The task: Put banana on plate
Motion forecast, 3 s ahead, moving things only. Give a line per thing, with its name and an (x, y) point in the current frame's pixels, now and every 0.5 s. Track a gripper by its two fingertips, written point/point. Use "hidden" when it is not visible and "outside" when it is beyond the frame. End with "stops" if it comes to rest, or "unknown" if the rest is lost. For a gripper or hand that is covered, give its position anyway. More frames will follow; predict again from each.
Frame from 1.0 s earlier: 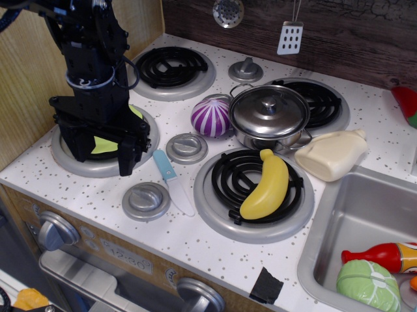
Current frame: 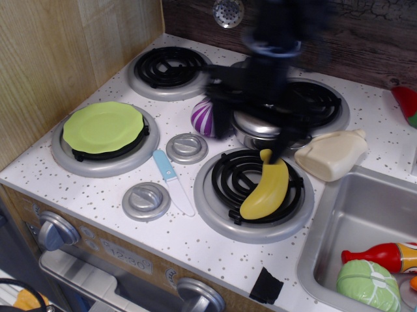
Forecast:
yellow toy banana: (268, 189) (268, 189) (268, 189) (263, 187) (205, 162) (133, 131) (90, 113)
black robot gripper: (221, 137)/(272, 162) (264, 166)/(315, 187) (254, 178)/(303, 197) (246, 186)/(287, 198) (192, 162)/(228, 174) (124, 132)/(156, 144) (83, 113)/(113, 127)

